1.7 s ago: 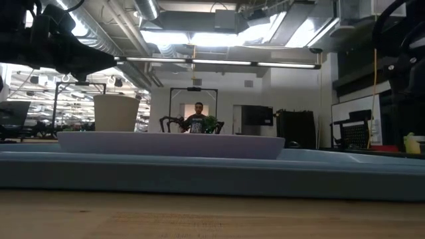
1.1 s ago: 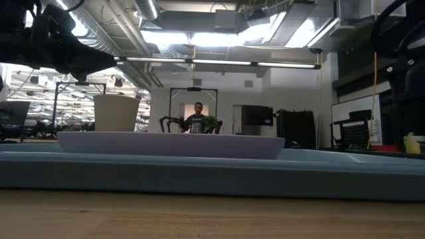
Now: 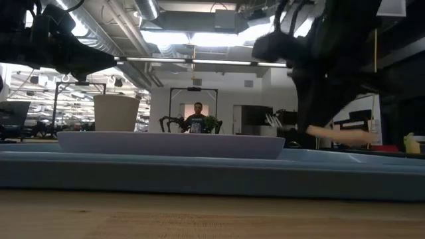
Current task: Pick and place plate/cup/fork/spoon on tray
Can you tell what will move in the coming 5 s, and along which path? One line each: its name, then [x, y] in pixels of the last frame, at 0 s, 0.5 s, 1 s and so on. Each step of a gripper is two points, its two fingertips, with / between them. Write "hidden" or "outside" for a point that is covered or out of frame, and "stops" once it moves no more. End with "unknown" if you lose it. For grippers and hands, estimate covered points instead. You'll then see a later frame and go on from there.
fork with peach handle: [323, 131] [328, 141] [333, 150] [335, 156] [334, 160] stops
robot's right gripper: [294, 124]/[301, 126] [309, 143]/[316, 144] [311, 149]/[318, 150] [310, 150]/[317, 151] [314, 161]/[325, 162] [310, 160]/[329, 162] [309, 146]/[327, 148] [355, 130]/[373, 128] outside outside outside

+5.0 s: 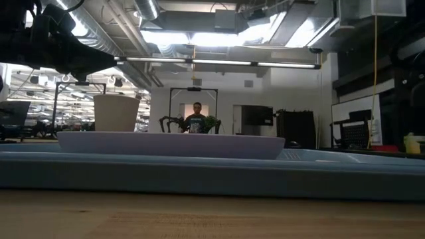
metal spoon: hidden hidden hidden hidden [408, 142] [372, 114] [323, 145] [320, 160] hidden hidden hidden
robot's right gripper: outside outside outside outside outside [351, 111]/[351, 111] [292, 132]/[292, 132] [293, 152]/[296, 154] [287, 151]/[290, 152] [283, 150]/[291, 153] [279, 131]/[286, 134]

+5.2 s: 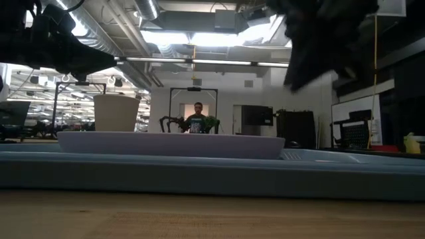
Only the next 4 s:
robot's right gripper: [280, 93]/[286, 98] [286, 42]/[287, 46] [304, 80]/[299, 80] [323, 66]/[318, 69] [338, 46]/[334, 50] [346, 19]/[341, 23] [340, 53]/[335, 56] stops

